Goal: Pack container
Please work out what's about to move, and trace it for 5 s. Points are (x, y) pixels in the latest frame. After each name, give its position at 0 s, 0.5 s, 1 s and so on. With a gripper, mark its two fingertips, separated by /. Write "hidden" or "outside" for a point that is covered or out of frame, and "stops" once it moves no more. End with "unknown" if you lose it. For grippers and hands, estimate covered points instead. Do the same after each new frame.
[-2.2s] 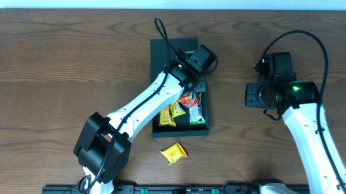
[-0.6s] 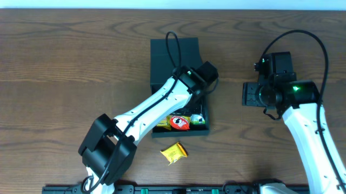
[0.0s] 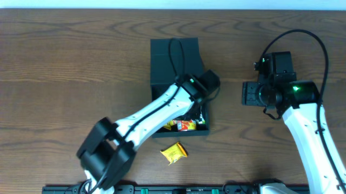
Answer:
left gripper: (177, 111)/(195, 115) (160, 115)/(175, 128) (163, 136)/(174, 152) (168, 142)/(172, 162) (170, 143)/(171, 164) (171, 144)/(172, 165) (173, 145)/(174, 165) (173, 147)/(174, 164) (173, 148)/(175, 163) (174, 145)/(179, 160) (175, 140)/(184, 156)
right gripper: (245, 91)/(245, 96) (244, 109)/(244, 115) (247, 124)/(248, 130) (250, 126)/(251, 132) (252, 124)/(253, 131) (254, 124)/(254, 130) (255, 124)/(255, 130) (255, 122)/(256, 129) (256, 121)/(256, 128) (255, 119)/(255, 126) (254, 117)/(254, 123)

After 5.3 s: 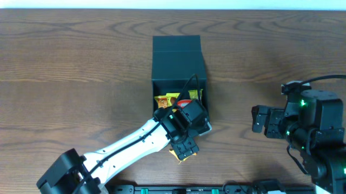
yellow snack packet: (182, 153) (182, 153) (182, 153) (182, 153) (182, 152) (183, 151) (184, 149) (185, 147) hidden (206, 129) hidden
left gripper: (176, 137)/(188, 154) (176, 140)/(188, 157) (176, 142)/(188, 159) (176, 143)/(188, 161) (177, 144)/(187, 160) (178, 145)/(186, 156) (180, 145)/(186, 153) (182, 143)/(189, 151) (190, 136)/(196, 144) (199, 122)/(205, 130) (189, 106)/(198, 114)

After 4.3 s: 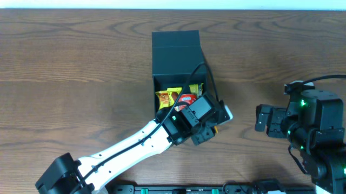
dark green box with hinged lid: (181, 80) (181, 80) (181, 80) (181, 80) (181, 80) (181, 80) (181, 80) (181, 80) (181, 73) (182, 66) (187, 59)
small red chips can: (188, 107) hidden hidden (188, 107) (188, 107) (188, 107) (188, 107) (188, 107) (188, 103) (189, 100) (189, 98)
yellow snack packet: (206, 129) hidden hidden hidden (168, 108) (168, 108) (168, 108) (168, 108) (168, 104) (169, 100) (169, 97)
left gripper: (200, 127)/(206, 136) (198, 112)/(204, 120) (172, 96)/(185, 102) (152, 74)/(169, 81) (137, 54)/(140, 67) (129, 52)/(115, 70) (139, 58)/(131, 68) (150, 64)/(148, 67) (152, 58)/(151, 61) (155, 52)/(154, 54) (161, 46)/(159, 48)
right gripper: (257, 114)/(256, 121) (257, 114)/(256, 121) (257, 112)/(257, 118) (254, 97)/(253, 103) (241, 69)/(239, 75) (228, 57)/(226, 61) (222, 58)/(221, 62) (216, 60)/(215, 63) (214, 56)/(213, 59) (211, 51)/(211, 54) (217, 50)/(217, 53)

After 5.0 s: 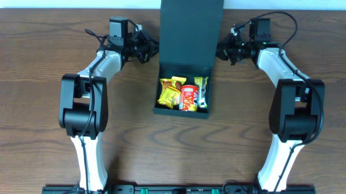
dark green box with hinged lid: (187, 59) (186, 91) (185, 92) (185, 93) (185, 93) (185, 93) (185, 93) (186, 87) (188, 77) (188, 71) (189, 67)
left gripper: (161, 46)/(159, 48) (174, 50)/(174, 51) (173, 29)/(173, 31) (165, 34)/(164, 37) (156, 65)/(155, 67) (157, 78)/(156, 81) (158, 92)/(157, 95) (161, 85)/(159, 88) (161, 76)/(160, 79) (161, 70)/(160, 73) (161, 67)/(160, 71)
right gripper: (217, 50)/(217, 53) (204, 50)/(204, 51) (210, 35)/(210, 37) (225, 44)/(225, 47) (233, 73)/(233, 77) (225, 85)/(224, 89) (216, 97)/(215, 100) (212, 86)/(212, 89) (215, 77)/(215, 80) (217, 71)/(217, 74) (218, 66)/(218, 69)

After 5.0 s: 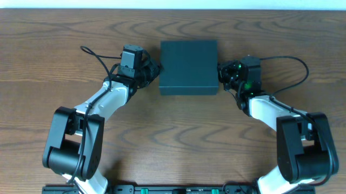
dark green box with hinged lid: (189, 67) (182, 74) (180, 77) (180, 77) stops
left gripper: (161, 67)/(160, 71) (156, 74)/(155, 78) (154, 77)/(152, 80) (154, 78)/(153, 82) (146, 74)/(145, 78) (131, 65)/(131, 70) (111, 75)/(111, 85) (49, 146)/(73, 141) outside outside (80, 100)/(111, 97)
right gripper: (218, 66)/(218, 69) (210, 73)/(210, 77) (206, 77)/(207, 80) (207, 78)/(208, 81) (223, 73)/(223, 77) (247, 66)/(246, 70) (277, 78)/(275, 89) (282, 141)/(310, 141) outside outside (264, 122)/(307, 119)

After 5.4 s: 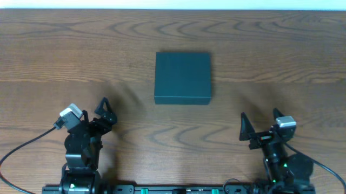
left gripper: (85, 110)/(105, 98) (87, 120)/(105, 106) (87, 120)/(105, 107) (81, 116)/(100, 104) (79, 114)/(99, 103) (78, 114)/(100, 103) (76, 113)/(102, 104) (74, 112)/(104, 105) (74, 111)/(105, 106) (72, 112)/(103, 106) (65, 114)/(96, 106)
right gripper: (243, 113)/(275, 108) (239, 113)/(269, 110) (238, 113)/(267, 110) (236, 114)/(264, 109) (234, 115)/(263, 109) (234, 114)/(264, 109) (235, 114)/(264, 109) (239, 113)/(270, 109) (242, 113)/(276, 108) (240, 113)/(273, 108) (237, 114)/(270, 107)

